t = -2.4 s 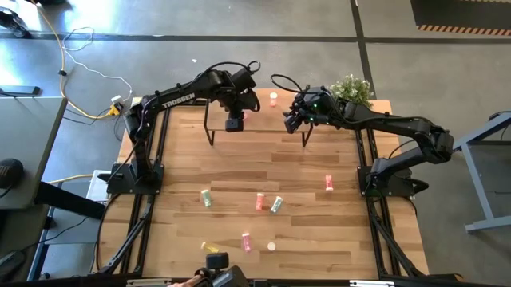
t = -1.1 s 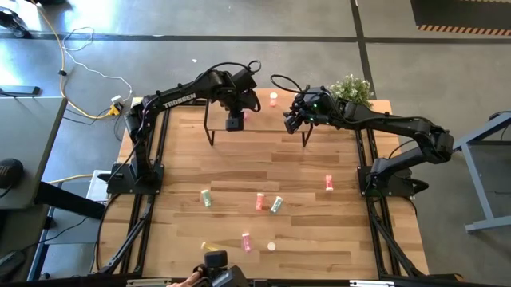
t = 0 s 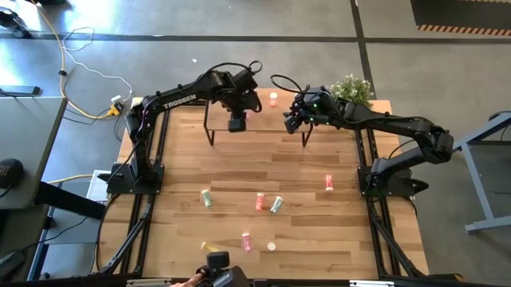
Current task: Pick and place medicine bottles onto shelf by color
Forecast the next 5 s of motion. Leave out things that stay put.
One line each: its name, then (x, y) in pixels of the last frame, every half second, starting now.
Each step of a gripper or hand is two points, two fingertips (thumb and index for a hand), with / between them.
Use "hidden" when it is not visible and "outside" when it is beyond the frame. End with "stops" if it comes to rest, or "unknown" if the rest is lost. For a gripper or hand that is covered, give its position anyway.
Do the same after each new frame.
human hand: (203, 282)/(202, 274) (202, 281)/(200, 273) (201, 281)/(200, 273) (201, 280)/(200, 272) (200, 280)/(200, 272) (200, 277)/(198, 270) (200, 275)/(193, 268) (198, 275)/(189, 269) stops
robot's left gripper: (245, 111)/(245, 117) (243, 109)/(243, 116) (244, 108)/(244, 115) (244, 109)/(244, 115) (244, 108)/(244, 114) (243, 106)/(243, 114) (242, 104)/(243, 113) (237, 103)/(237, 112) (236, 97)/(237, 106) stops

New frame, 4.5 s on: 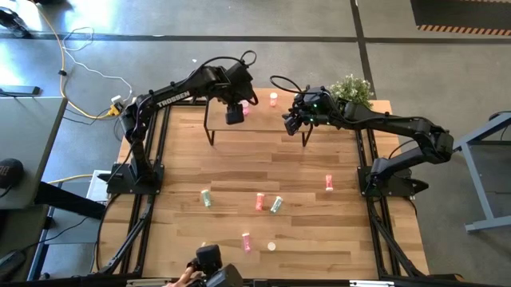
robot's left gripper: (239, 98)/(240, 107) (238, 99)/(240, 108) (233, 104)/(235, 113) (235, 124)/(236, 133) (238, 147)/(237, 156) (238, 160)/(237, 169) (235, 157)/(234, 167) (227, 141)/(226, 152) (226, 138)/(225, 148) (226, 136)/(225, 147) (225, 131)/(224, 141)
robot's right gripper: (283, 116)/(288, 111) (283, 116)/(288, 111) (289, 127)/(295, 123) (289, 154)/(295, 150) (289, 173)/(296, 172) (289, 190)/(296, 189) (283, 200)/(291, 201) (267, 208)/(275, 211) (273, 208)/(280, 211) stops

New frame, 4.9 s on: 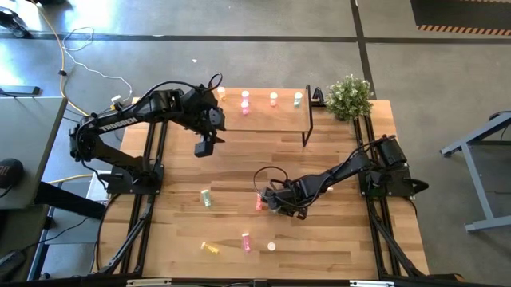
green medicine bottle: (276, 205) (276, 205) (264, 184) (262, 165) (265, 146) (268, 140) (268, 141) (268, 141) (268, 141) (269, 133) (270, 124)
robot's left gripper: (225, 131)/(224, 142) (224, 127)/(223, 137) (224, 127)/(223, 137) (228, 141)/(224, 150) (245, 134)/(242, 144) (261, 131)/(258, 142) (274, 138)/(272, 148) (274, 140)/(273, 146) (274, 141)/(272, 146) (270, 128)/(269, 134) (269, 122)/(268, 127)
robot's right gripper: (272, 209)/(279, 212) (274, 209)/(278, 210) (258, 190)/(261, 191) (250, 169)/(252, 168) (257, 149)/(258, 146) (263, 148)/(263, 143) (263, 148)/(264, 144) (263, 148)/(264, 143) (263, 148)/(264, 143) (269, 152)/(272, 143) (289, 116)/(294, 107)

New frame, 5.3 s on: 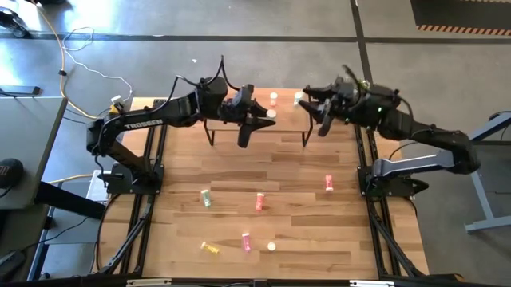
green medicine bottle: (271, 118) (285, 119) (288, 119) (289, 120) (289, 120) (289, 119) (293, 115) (302, 108) (311, 102) (318, 114) (308, 113)
robot's left gripper: (276, 116)/(276, 122) (291, 118)/(291, 123) (294, 118)/(294, 123) (295, 119)/(295, 124) (295, 119)/(295, 124) (294, 119)/(295, 125) (293, 117)/(294, 128) (286, 101)/(288, 112) (283, 100)/(285, 111) stops
robot's right gripper: (298, 101)/(302, 90) (293, 111)/(294, 99) (288, 121)/(288, 110) (285, 122)/(285, 112) (285, 120)/(285, 115) (285, 120)/(286, 114) (292, 111)/(292, 106) (314, 90)/(316, 85) (307, 96)/(309, 92) (315, 113)/(317, 109) (305, 108)/(307, 104)

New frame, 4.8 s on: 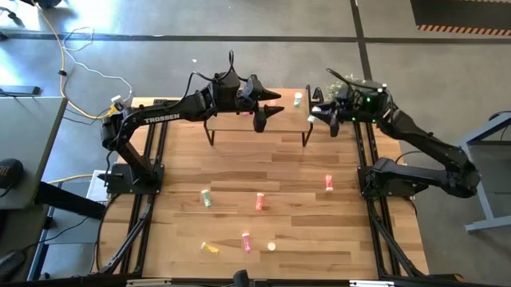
green medicine bottle: (314, 115) (300, 111) stops
robot's left gripper: (281, 97)/(284, 108) (281, 97)/(284, 108) (281, 97)/(284, 108) (281, 97)/(284, 108) (281, 97)/(284, 108) (281, 97)/(284, 108) (281, 96)/(284, 108) (281, 96)/(284, 108) (276, 98)/(280, 109) (259, 107)/(263, 118) (249, 137)/(250, 148)
robot's right gripper: (311, 112)/(312, 108) (297, 110)/(299, 105) (294, 116)/(296, 111) (293, 114)/(295, 109) (293, 113)/(295, 108) (293, 109)/(296, 105) (293, 110)/(296, 106) (293, 111)/(297, 106) (298, 107)/(302, 101) (308, 117)/(311, 110) (310, 137)/(313, 130)

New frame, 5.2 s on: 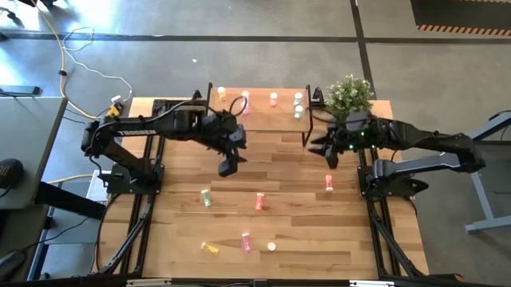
white-capped yellow medicine bottle: (271, 246) (271, 246) (271, 246) (271, 246) (271, 246) (271, 246) (271, 246) (271, 246) (268, 247) (265, 247) (256, 216)
robot's left gripper: (246, 149)/(246, 161) (238, 171)/(236, 184) (230, 194)/(227, 207) (230, 201)/(228, 215) (238, 207)/(236, 220) (237, 208)/(235, 222) (237, 207)/(236, 220) (237, 205)/(236, 219) (237, 205)/(236, 219) (237, 204)/(237, 217) (238, 191)/(235, 204)
robot's right gripper: (308, 150)/(311, 143) (298, 178)/(300, 172) (297, 212)/(297, 204) (298, 238)/(297, 227) (289, 252)/(286, 239) (281, 252)/(279, 239) (273, 253)/(272, 241) (271, 251)/(270, 241) (269, 249)/(269, 244) (265, 251)/(265, 247) (250, 222)/(250, 217)

